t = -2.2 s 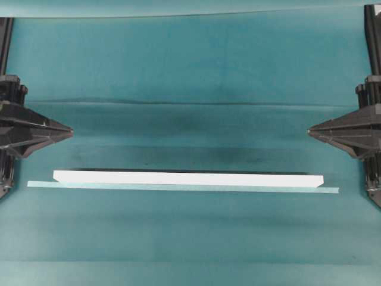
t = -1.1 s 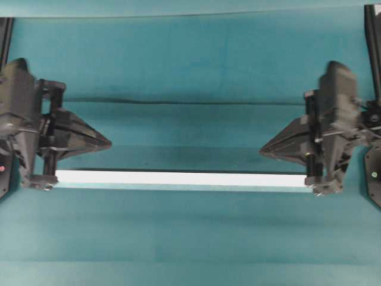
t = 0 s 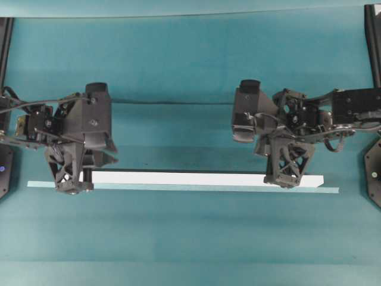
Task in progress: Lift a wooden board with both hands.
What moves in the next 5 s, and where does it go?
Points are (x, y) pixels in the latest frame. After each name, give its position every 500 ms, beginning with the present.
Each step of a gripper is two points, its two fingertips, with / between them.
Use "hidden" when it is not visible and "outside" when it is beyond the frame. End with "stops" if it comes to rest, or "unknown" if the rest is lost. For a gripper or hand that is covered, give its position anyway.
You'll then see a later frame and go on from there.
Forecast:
long white board: (188, 179) (188, 179) (188, 179) (188, 179) (188, 179) (188, 179) (188, 179) (188, 179) (189, 177) (189, 174) (190, 170)
left gripper: (118, 161)/(117, 151) (117, 174)/(117, 140) (122, 182)/(122, 147) (128, 190)/(128, 155) (129, 191)/(129, 157) (127, 193)/(128, 159) (124, 193)/(126, 161) (124, 188)/(125, 167) (123, 184)/(124, 168) (123, 180)/(124, 167) (122, 176)/(122, 164)
right gripper: (254, 153)/(254, 150) (252, 163)/(253, 141) (248, 177)/(250, 144) (245, 186)/(246, 152) (243, 192)/(244, 158) (244, 194)/(245, 160) (247, 195)/(248, 162) (249, 190)/(249, 169) (249, 186)/(250, 170) (250, 183)/(250, 169) (252, 178)/(252, 165)

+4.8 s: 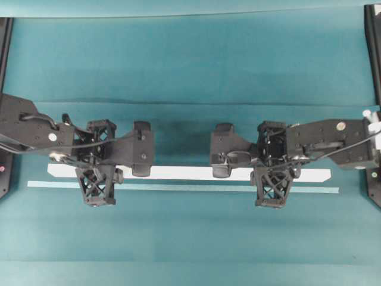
long white board: (189, 173) (190, 166) (190, 158) (194, 151) (196, 144) (193, 135) (192, 130) (191, 127) (192, 132) (191, 143) (192, 153)
left gripper: (123, 178)/(123, 166) (120, 172)/(121, 159) (117, 163)/(118, 149) (114, 157)/(115, 143) (113, 150)/(113, 135) (105, 142)/(106, 125) (101, 137)/(102, 119) (100, 134)/(100, 116) (106, 139)/(107, 122) (116, 150)/(117, 135) (123, 159)/(124, 145)
right gripper: (251, 181)/(251, 168) (255, 174)/(255, 160) (258, 167)/(259, 153) (264, 159)/(264, 144) (270, 153)/(270, 137) (276, 144)/(276, 127) (279, 139)/(279, 121) (279, 138)/(279, 120) (272, 142)/(273, 124) (263, 153)/(263, 137) (257, 163)/(257, 149)

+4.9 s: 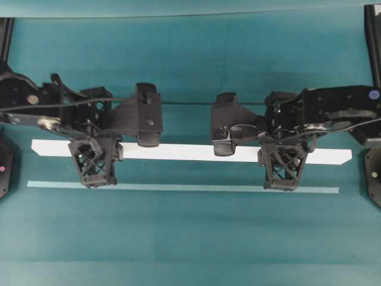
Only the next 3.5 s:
long white board: (192, 152) (192, 158) (191, 164) (190, 170) (190, 174) (189, 176) stops
left gripper: (123, 157)/(123, 144) (126, 163)/(127, 150) (128, 170)/(128, 157) (129, 175)/(129, 163) (129, 179)/(129, 167) stops
right gripper: (258, 162)/(258, 148) (253, 165)/(254, 151) (248, 171)/(249, 158) (245, 177)/(246, 165) (244, 182)/(244, 169) (243, 184)/(244, 171) stops

